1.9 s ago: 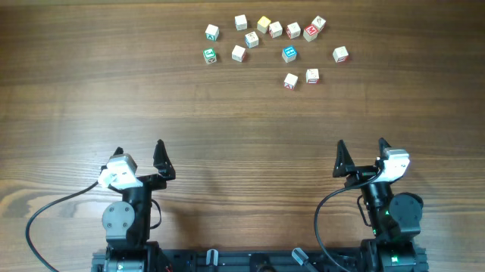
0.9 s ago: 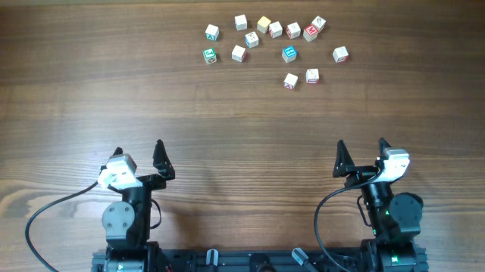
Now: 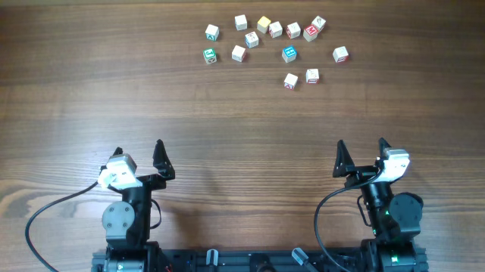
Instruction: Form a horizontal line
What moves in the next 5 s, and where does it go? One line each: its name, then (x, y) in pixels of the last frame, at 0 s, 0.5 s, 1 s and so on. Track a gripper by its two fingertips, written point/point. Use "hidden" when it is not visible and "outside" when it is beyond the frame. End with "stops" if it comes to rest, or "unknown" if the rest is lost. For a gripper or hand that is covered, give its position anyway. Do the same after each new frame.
robot's left gripper: (121, 148)/(159, 141) (139, 137)/(178, 143) (116, 90)/(164, 100) outside (183, 17)/(219, 16) (186, 31)/(218, 28) (195, 55)/(224, 48) (196, 60)/(226, 53) (194, 55)/(224, 49) (201, 54)/(214, 51) (183, 49)/(197, 45)

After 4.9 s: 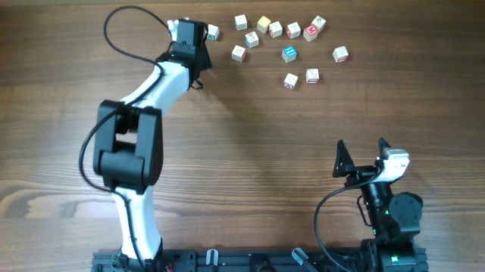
robot's left gripper: (187, 55)/(197, 53) (172, 53)/(202, 45) (184, 51)/(215, 43) (195, 58)/(209, 55) (192, 70)/(199, 68) (131, 76)/(142, 74) (120, 130)/(131, 127) (111, 120)/(120, 117) (117, 133)/(125, 134) (118, 134)/(126, 135) (119, 133)/(136, 134)

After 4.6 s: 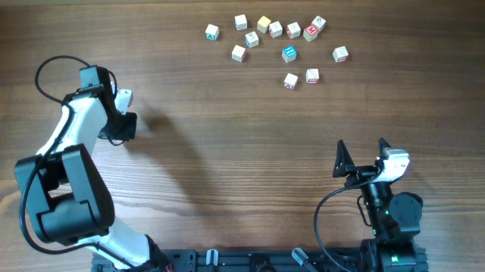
robot's left gripper: (119, 133)/(127, 134) (114, 132)/(138, 135) (98, 95)/(136, 102) (184, 40)/(219, 62) (219, 37)/(251, 49) (226, 49)/(255, 60) (239, 51)/(242, 52) outside (154, 108)/(162, 109) (161, 136)/(168, 136) (139, 143)/(146, 142)

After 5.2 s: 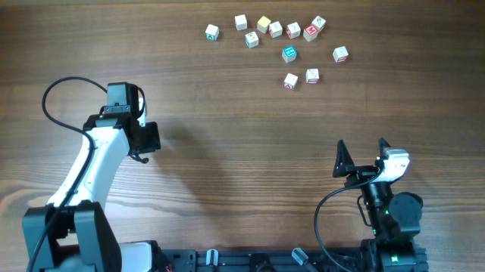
robot's left gripper: (141, 145)/(148, 143) (142, 145)/(149, 144) (142, 141)/(149, 140) (142, 143)/(149, 141) (141, 136)/(148, 135) (141, 141)/(148, 140) (137, 137)/(144, 136) (136, 135)/(143, 134) stops

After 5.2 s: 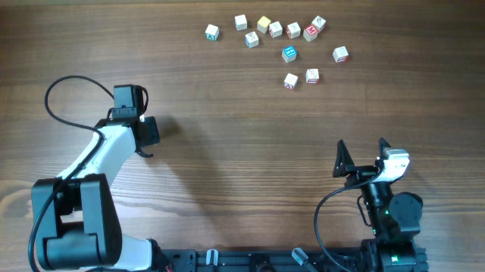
robot's left gripper: (132, 137)/(147, 134) (133, 144)/(147, 141) (151, 163)/(164, 160) (210, 134)/(229, 132) (220, 48)/(244, 48) (244, 39)/(271, 43) (235, 40)/(262, 43) (240, 45)/(249, 46) (213, 12)/(247, 14) (230, 14)/(264, 15) (235, 35)/(264, 35)

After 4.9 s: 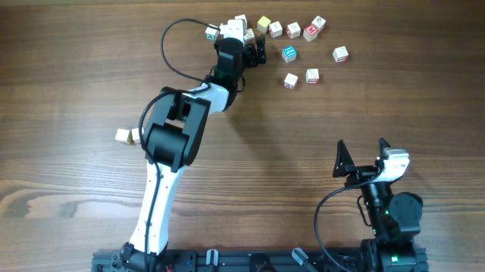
robot's left gripper: (235, 36)/(264, 36) (239, 36)/(252, 35) (236, 11)/(245, 11) (213, 30)/(222, 29) (166, 112)/(173, 112) (166, 145)/(176, 145) (148, 133)/(158, 131) (145, 132)/(163, 129) (127, 118)/(166, 101) (124, 145)/(163, 128) (124, 145)/(163, 128)
robot's right gripper: (341, 142)/(378, 140) (341, 142)/(378, 140) (341, 142)/(378, 140) (341, 142)/(378, 140) (342, 141)/(379, 139) (344, 139)/(372, 145) (342, 145)/(357, 165) (338, 142)/(344, 164) (334, 132)/(361, 150) (314, 79)/(350, 89) (285, 38)/(317, 34)

